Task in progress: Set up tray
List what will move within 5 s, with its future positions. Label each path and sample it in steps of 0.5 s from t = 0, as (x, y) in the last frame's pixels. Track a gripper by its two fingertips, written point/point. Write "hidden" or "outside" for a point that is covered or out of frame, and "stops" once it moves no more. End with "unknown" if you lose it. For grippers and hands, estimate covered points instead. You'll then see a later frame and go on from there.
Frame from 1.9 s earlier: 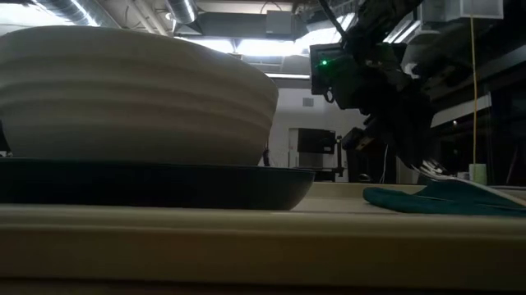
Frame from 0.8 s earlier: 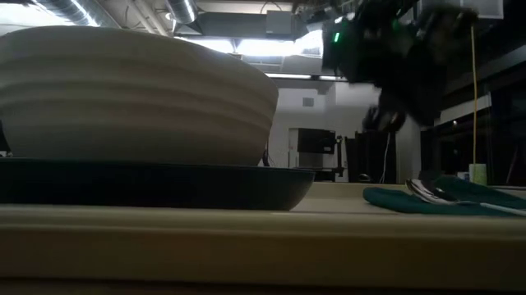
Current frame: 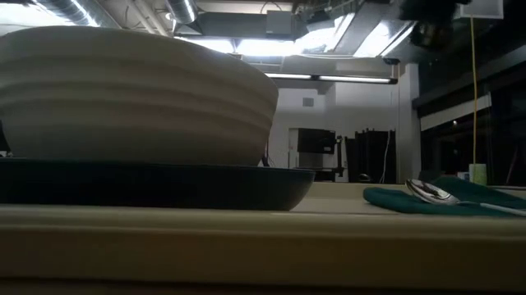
right gripper: (423, 48)/(444, 43) (487, 92)/(514, 86) (497, 111)/(523, 107) (487, 114)/(519, 113) (448, 78)/(480, 80) (421, 29)/(440, 27) outside outside outside outside (450, 25)/(473, 22)
left gripper: outside outside outside outside outside outside outside (399, 25)/(396, 9) (445, 70)/(453, 46) (456, 86)/(467, 59) outside

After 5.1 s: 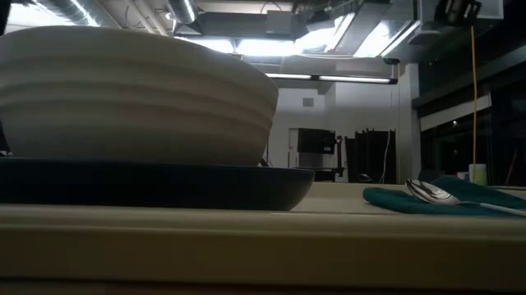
right gripper: (450, 25)/(473, 22) (477, 53)/(505, 49) (481, 82)/(514, 78) (469, 92)/(510, 92) (457, 102)/(505, 106) (454, 111)/(505, 117) (460, 116)/(508, 123) (462, 118)/(509, 125) (475, 116)/(518, 127) outside outside

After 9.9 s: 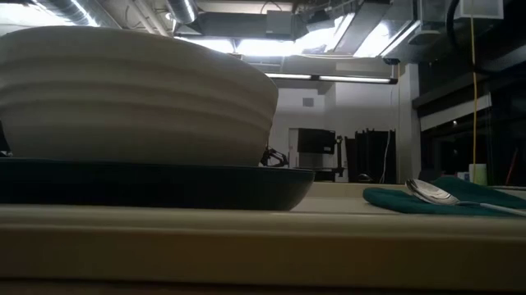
fork with wooden handle: hidden hidden hidden hidden hidden hidden hidden hidden (462, 116) (457, 160) (458, 177)
right gripper: outside outside outside outside outside outside outside outside (424, 123)/(434, 120) (421, 165)/(431, 162) (426, 182)/(435, 179)

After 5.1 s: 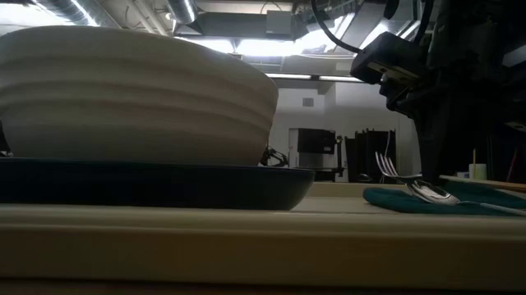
fork with wooden handle: (459, 179) (459, 185) (459, 191) (459, 195) (457, 201) (454, 206) stops
right gripper: (427, 184)/(436, 181) (430, 190)/(439, 187) (432, 196)/(442, 193) (435, 199)/(447, 198) (434, 198)/(449, 198) (401, 142)/(448, 141) (359, 62)/(448, 61) outside outside outside outside

